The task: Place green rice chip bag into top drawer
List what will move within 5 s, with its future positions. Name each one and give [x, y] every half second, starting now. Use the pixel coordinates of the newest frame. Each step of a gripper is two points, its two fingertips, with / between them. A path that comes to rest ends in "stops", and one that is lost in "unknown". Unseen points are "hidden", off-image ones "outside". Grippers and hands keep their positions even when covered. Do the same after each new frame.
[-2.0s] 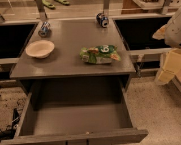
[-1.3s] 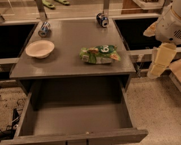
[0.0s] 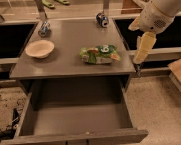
robot gripper: [129, 28]/[136, 62] [121, 27]/[128, 57] [115, 27]/[121, 55] [109, 30]/[116, 56] [105, 35]/[111, 59] [105, 36]/[111, 60] [105, 41]/[110, 63] [104, 45]/[109, 63] [104, 46]/[108, 61] [105, 47]/[108, 59] [105, 48]/[107, 56]

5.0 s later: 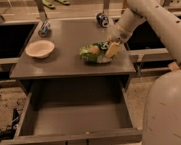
green rice chip bag: [98, 53] [97, 51] [97, 48] [97, 44] [99, 48] [99, 59] [100, 70] [100, 74] [99, 77] [99, 82] [100, 88]
robot gripper: [105, 48]/[107, 56] [104, 47]/[106, 55] [105, 43]/[106, 51] [106, 39]/[108, 48] [108, 43]/[111, 54] [110, 54]/[112, 65] [110, 65]/[112, 75] [110, 70]/[112, 80] [109, 73]/[111, 83] [109, 80]/[110, 88] [109, 87]/[110, 95]

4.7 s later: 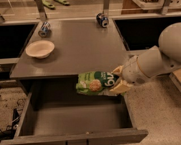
green rice chip bag: [100, 84] [100, 89] [100, 93] [97, 97] [95, 100] [95, 103] [94, 106] [93, 107] [93, 108] stops
robot gripper: [109, 83]/[111, 91] [108, 89]/[110, 96] [108, 93]/[109, 100] [105, 96]/[106, 103] [103, 99]/[104, 106] [101, 102]/[102, 109] [100, 106]/[101, 112] [99, 107]/[100, 113] [99, 107]/[100, 113] stops

